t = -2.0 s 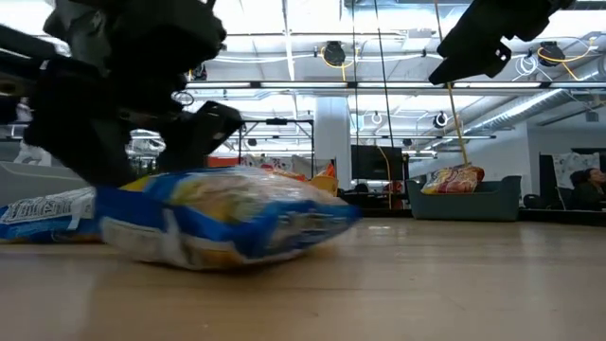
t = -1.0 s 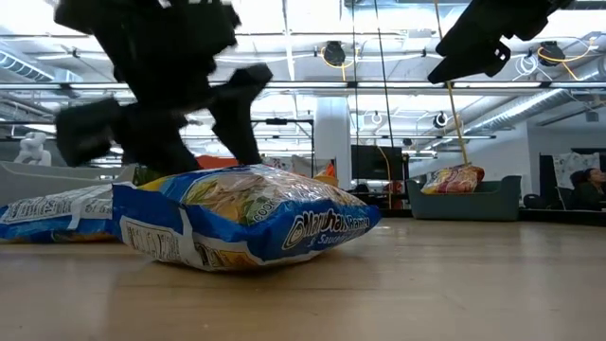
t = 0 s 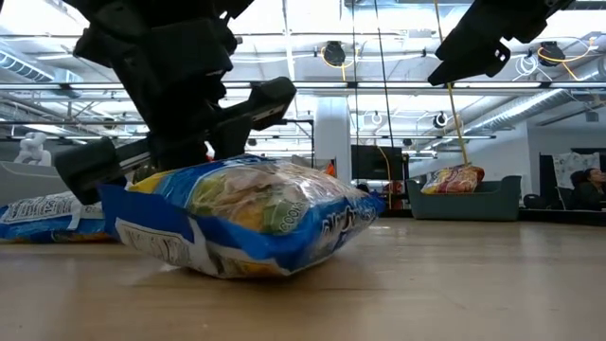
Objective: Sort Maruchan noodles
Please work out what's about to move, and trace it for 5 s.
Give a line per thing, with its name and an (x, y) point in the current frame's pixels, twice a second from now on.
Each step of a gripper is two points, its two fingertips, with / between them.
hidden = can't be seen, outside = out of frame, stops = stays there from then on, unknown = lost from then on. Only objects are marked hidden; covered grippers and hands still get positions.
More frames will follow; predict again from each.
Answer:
blue soy sauce ramen packet: (241, 216) (238, 177) (168, 130) (120, 112) (63, 125) (54, 140) (58, 144) (47, 152) (44, 164) stops
robot's left gripper: (253, 216)/(247, 220) (250, 121)/(248, 122) (175, 95)/(174, 96) (129, 76)/(129, 76) (85, 87)/(82, 89) (74, 93)/(70, 95) (84, 99)/(79, 101) (77, 90)/(55, 96) (136, 55)/(130, 53) (202, 85)/(198, 75) (199, 139)/(201, 131)
robot's right gripper: (438, 52)/(432, 76) (440, 55)/(432, 78) (439, 55)/(433, 78) (439, 56)/(432, 78) (435, 58)/(430, 79) (435, 58)/(430, 79) (435, 58)/(430, 79) (434, 59)/(429, 78) (427, 63)/(425, 81) (420, 60)/(417, 79) (411, 57)/(410, 74)

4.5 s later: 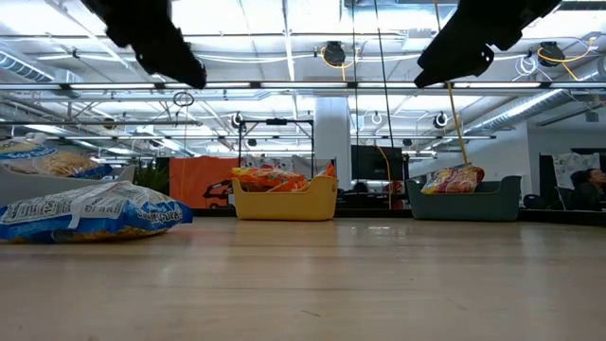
blue soy sauce ramen packet: (91, 213) (83, 213) (76, 212) (67, 211) (66, 196) (121, 148) (133, 109) (110, 97) (87, 85) (47, 93) (7, 115)
robot's left gripper: (202, 85)/(198, 75) (199, 139)/(201, 131) (198, 191)/(200, 192) (177, 228)/(176, 232) (149, 200)/(149, 200) (174, 102)/(174, 102) (181, 59)/(181, 59) (158, 20)/(158, 20) (116, 37)/(116, 37) (103, 56)/(103, 56) (33, 96)/(31, 95)
robot's right gripper: (420, 60)/(417, 79) (411, 57)/(410, 74) (409, 57)/(409, 74) (404, 62)/(405, 77) (404, 62)/(405, 77) (404, 62)/(405, 76) (404, 62)/(405, 76) (404, 63)/(405, 76) (404, 62)/(405, 76) (401, 57)/(402, 72) (401, 57)/(402, 72)

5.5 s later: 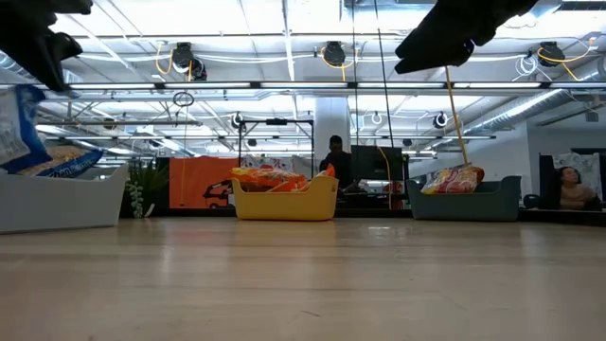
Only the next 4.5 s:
robot's left gripper: (59, 92)/(55, 89) (120, 56)/(118, 54) (114, 35)/(113, 34) (121, 43)/(121, 43) (116, 65)/(116, 64) (128, 75)/(128, 74) (142, 85)/(142, 85) (146, 91)/(146, 91) (145, 90)/(144, 90) (134, 90)/(133, 90)
robot's right gripper: (398, 51)/(398, 66) (398, 52)/(395, 59) (417, 53)/(417, 53) (433, 74)/(433, 74) (452, 76)/(452, 76) (466, 62)/(466, 62) (460, 80)/(460, 80) (469, 91)/(469, 91) (475, 91)/(475, 91) (475, 89)/(475, 89)

